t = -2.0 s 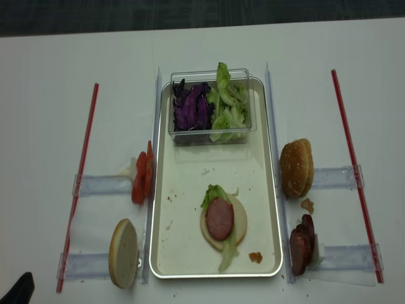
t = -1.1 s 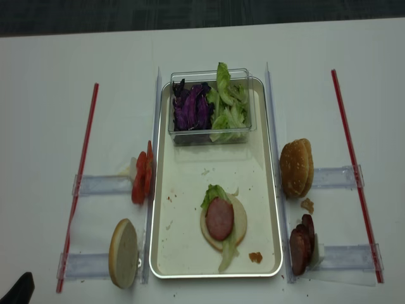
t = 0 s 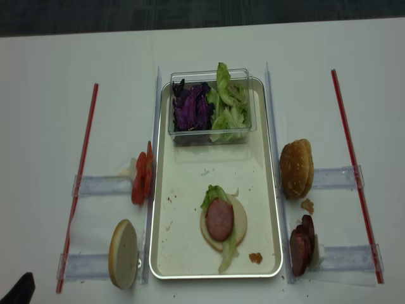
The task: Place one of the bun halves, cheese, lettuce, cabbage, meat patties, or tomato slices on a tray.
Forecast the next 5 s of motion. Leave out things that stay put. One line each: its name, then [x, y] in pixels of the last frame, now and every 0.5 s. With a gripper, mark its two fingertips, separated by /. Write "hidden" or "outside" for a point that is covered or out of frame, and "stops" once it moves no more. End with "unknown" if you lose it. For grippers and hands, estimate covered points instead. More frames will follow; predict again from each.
black robot gripper: [0, 270]/[30, 273] [4, 263]/[41, 265] [17, 244]/[50, 244] [31, 202]/[62, 201] [45, 162]/[74, 161] [58, 131]/[85, 130] [70, 101]/[97, 100] [79, 88]/[104, 88] [85, 88]/[109, 87] [87, 89]/[110, 88] [113, 84]/[137, 83]

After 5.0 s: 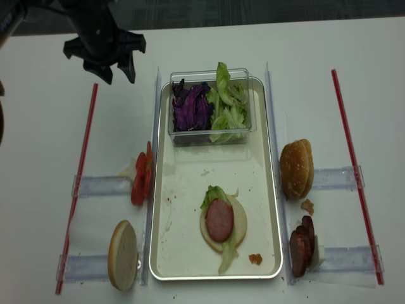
purple cabbage strip: [190, 109] [190, 109] [190, 109] [190, 109] [190, 109] [189, 108] [188, 102] [186, 95] [183, 99] [182, 116] [173, 145]
black robot gripper: [110, 84]/[134, 83] [152, 86]/[175, 85] [176, 99]/[198, 97] [180, 110]/[201, 108] [182, 111]/[198, 110] [186, 110]/[193, 110] [186, 101]/[190, 101] [185, 93]/[189, 92] [182, 97]/[187, 96] [180, 119]/[185, 117] [172, 151]/[177, 150]

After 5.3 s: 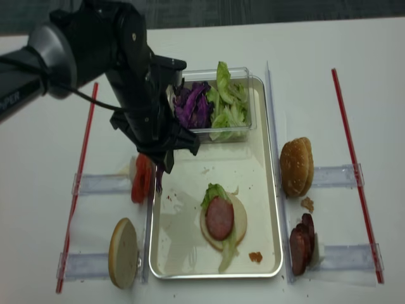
purple cabbage strip: [164, 168] [160, 191] [163, 185] [181, 189] [198, 192] [216, 196] [218, 201] [220, 206] [221, 209] [222, 213] [223, 221]
black robot gripper: [164, 172]/[169, 173] [160, 194]/[165, 196] [159, 189]/[164, 193] [177, 192]/[181, 196] [195, 194]/[198, 199] [213, 197]/[216, 201] [215, 201]/[218, 206] [217, 206]/[220, 210] [218, 208]/[221, 212] [219, 210]/[223, 215] [221, 218]/[225, 222]

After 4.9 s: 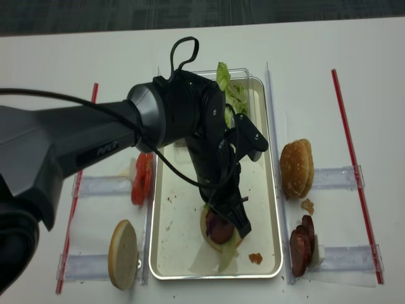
purple cabbage strip: [224, 215] [223, 222] stops
black robot gripper: [221, 213]/[225, 217] [221, 219]/[225, 223] [219, 220]/[226, 226] [217, 220]/[228, 230] [221, 200]/[234, 210] [220, 186]/[234, 196] [205, 161]/[220, 173] [164, 129]/[181, 138] [121, 103]/[139, 107] [95, 98]/[114, 101] [83, 104]/[102, 106]

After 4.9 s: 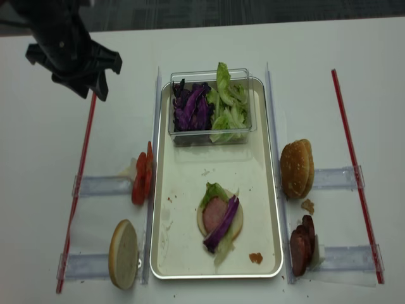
black robot gripper: [85, 98]/[104, 101] [71, 132]/[92, 136] [57, 167]/[81, 172] [45, 213]/[70, 218] [36, 242]/[63, 247] [33, 262]/[63, 266] [27, 268]/[59, 272] [27, 267]/[60, 273] [15, 263]/[51, 273] [4, 265]/[42, 277] [1, 268]/[39, 280]

